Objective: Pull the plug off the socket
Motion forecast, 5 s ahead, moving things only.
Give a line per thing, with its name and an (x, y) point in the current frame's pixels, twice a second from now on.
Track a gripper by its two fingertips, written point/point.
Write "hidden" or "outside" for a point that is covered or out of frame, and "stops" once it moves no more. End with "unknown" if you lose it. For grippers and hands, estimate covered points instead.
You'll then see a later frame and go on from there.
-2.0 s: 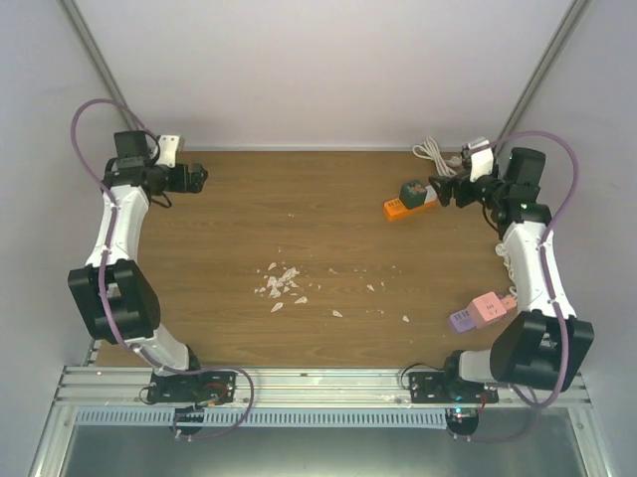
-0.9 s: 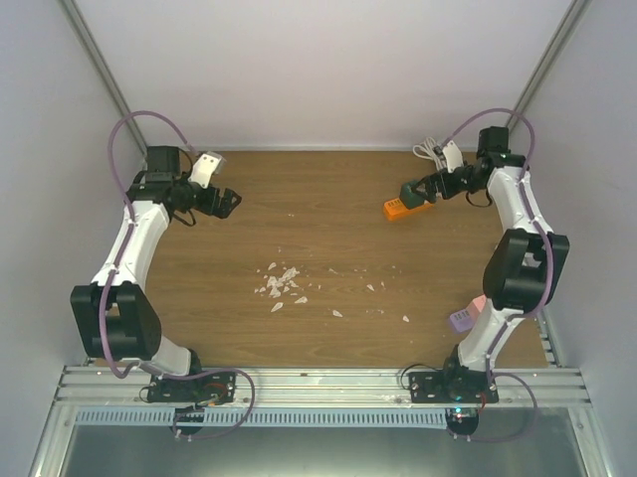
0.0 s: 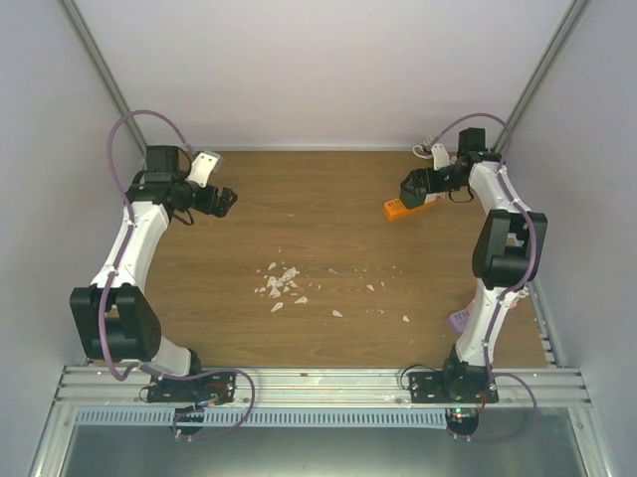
orange power strip: (410, 206) (409, 206) (406, 207) (375, 223) (368, 227) (369, 228) (370, 228) (368, 230) (351, 250) (329, 270) (312, 283)
dark green cube adapter: (413, 194) (411, 195) (408, 196) (377, 213) (370, 218) (370, 219) (371, 219) (369, 222) (351, 241) (328, 261) (310, 274)
white charger with pink cable: (430, 194) hidden hidden (392, 212) (388, 215) (388, 214) (388, 214) (387, 219) (370, 242) (348, 265) (331, 278)
robot's left gripper: (205, 185)/(236, 198) (202, 184)/(234, 198) (203, 183)/(235, 198) (230, 195)/(257, 212) (287, 226)/(306, 250) (329, 223)/(344, 248) (352, 223)/(363, 245) (351, 229)/(358, 242) (332, 245)/(336, 260) (313, 265)/(313, 280) (292, 277)/(292, 293)
robot's right gripper: (402, 187)/(426, 183) (398, 195)/(423, 191) (396, 196)/(420, 194) (367, 212)/(389, 210) (364, 214)/(384, 211) (397, 198)/(417, 190) (411, 201)/(433, 194) (416, 203)/(438, 193) (413, 215)/(433, 200) (405, 227)/(424, 208) (384, 251)/(397, 226)

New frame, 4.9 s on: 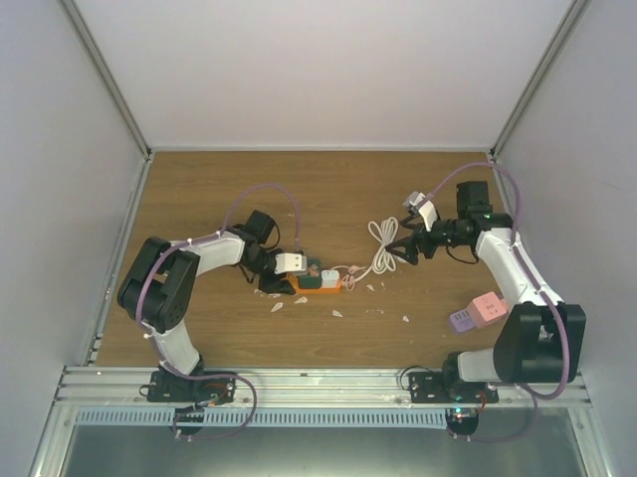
robot's left gripper: (294, 277)/(294, 292) (292, 279)/(294, 295) (298, 277)/(301, 299) (288, 251)/(295, 285) (288, 248)/(294, 285) (295, 260)/(300, 294) (303, 265)/(307, 297) (312, 266)/(315, 291) (311, 268)/(314, 288) stops
robot's right gripper: (386, 248)/(401, 224) (380, 254)/(392, 227) (381, 255)/(393, 226) (380, 256)/(391, 225) (356, 274)/(357, 239) (339, 289)/(336, 261) (335, 287)/(333, 270) (333, 285)/(332, 273) stops

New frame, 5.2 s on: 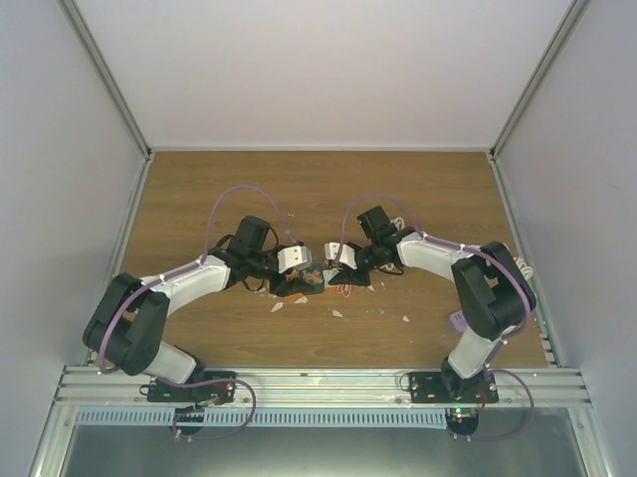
dark green cube adapter: (311, 278) (275, 244) (220, 208) (168, 211) (156, 214) (163, 211) (170, 211) stops
robot's left gripper: (310, 267)/(312, 287) (283, 231)/(288, 251) (210, 197)/(222, 213) (160, 201)/(173, 215) (150, 204)/(159, 222) (160, 200)/(164, 219) (171, 200)/(172, 219) (176, 198)/(178, 223) (207, 193)/(212, 218) (280, 237)/(286, 256) (300, 250)/(307, 267)

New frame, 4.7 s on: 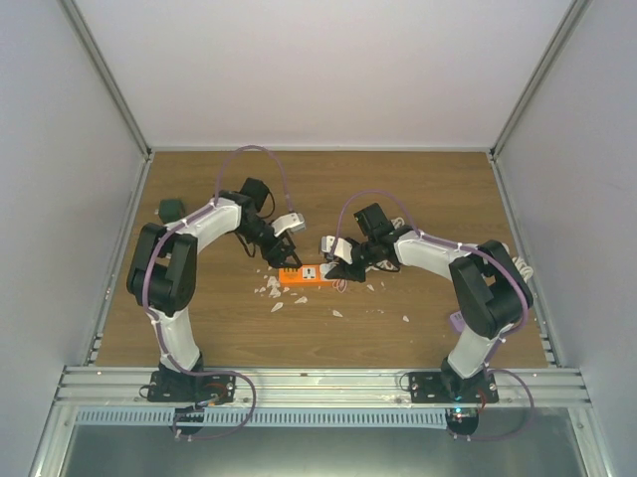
white charger with pink cable: (328, 270) (328, 270) (328, 270) (328, 270) (328, 268) (330, 260) (333, 235) (337, 210) (334, 185) (333, 177) (332, 174)
robot's left gripper: (294, 249)/(300, 266) (302, 257)/(309, 276) (304, 263)/(312, 281) (304, 261)/(312, 279) (304, 262)/(312, 279) (303, 261)/(312, 278) (293, 242)/(304, 259) (284, 184)/(299, 212) (301, 162)/(318, 197) (313, 159)/(329, 192) (319, 163)/(334, 191)
robot's right gripper: (328, 276)/(328, 267) (328, 276)/(328, 267) (328, 276)/(328, 267) (328, 274)/(329, 266) (328, 273)/(328, 264) (328, 269)/(328, 260) (335, 257)/(336, 248) (339, 215)/(342, 207) (334, 184)/(337, 177) (332, 180)/(335, 174) (331, 179)/(333, 174)

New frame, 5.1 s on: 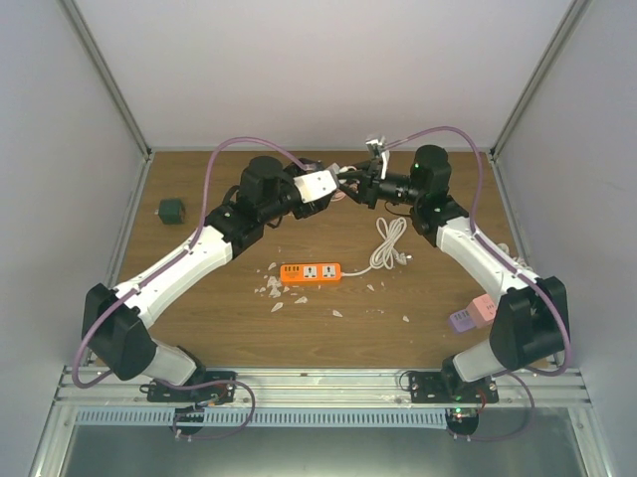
orange power strip: (311, 272) (311, 272) (311, 272) (311, 272) (311, 272) (311, 272) (311, 272) (311, 272) (311, 272) (316, 269) (345, 252)
white charger with pink cable: (332, 174) (333, 171) (328, 172) (291, 168) (246, 181) (216, 198) (209, 211) stops
robot's left gripper: (320, 164)/(334, 190) (326, 167)/(336, 185) (323, 169)/(332, 187) (281, 165)/(292, 179) (238, 182)/(250, 192) (210, 205)/(222, 210) (204, 217)/(216, 221) (199, 216)/(221, 223) (207, 191)/(235, 205) (235, 186)/(260, 206) (236, 186)/(261, 205)
robot's right gripper: (331, 179)/(334, 174) (331, 175)/(334, 171) (334, 179)/(343, 167) (347, 186)/(362, 165) (350, 212)/(362, 183) (354, 232)/(364, 201) (368, 258)/(375, 232) (373, 269)/(375, 243) (371, 277)/(371, 254) (377, 262)/(377, 244) (395, 232)/(397, 217)

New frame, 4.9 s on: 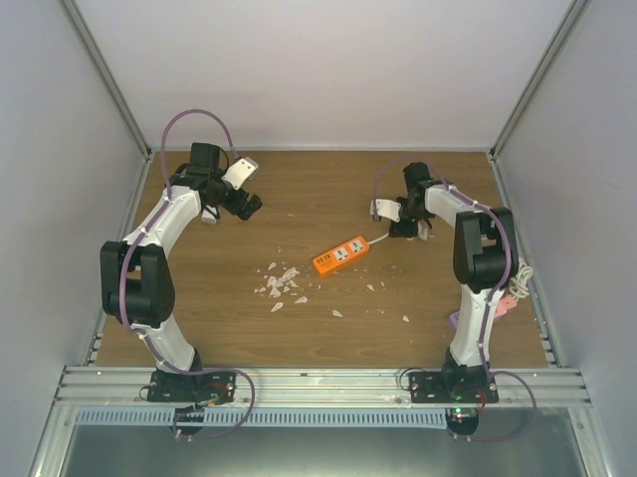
orange power strip: (341, 255) (366, 233) (385, 217) stops
purple power strip: (481, 313) (481, 313) (481, 313) (481, 313) (481, 313) (481, 313) (481, 313) (481, 313) (476, 310) (465, 303) (425, 288)
pink cube adapter: hidden hidden (487, 309) (487, 309) (487, 309) (487, 309) (487, 309) (486, 309) (481, 306) (469, 300) (427, 284)
robot's left gripper: (236, 186)/(261, 205) (235, 187)/(261, 207) (235, 187)/(261, 207) (239, 185)/(264, 205) (244, 185)/(269, 205) (257, 184)/(282, 204) stops
robot's right gripper: (392, 236)/(394, 221) (415, 218)/(419, 204) (439, 214)/(448, 196) (438, 208)/(450, 184) (480, 257)/(492, 228) (517, 309)/(526, 278) (511, 325)/(515, 292) (497, 324)/(499, 290) (487, 319)/(486, 288) (473, 312)/(471, 286) (431, 296)/(430, 272)

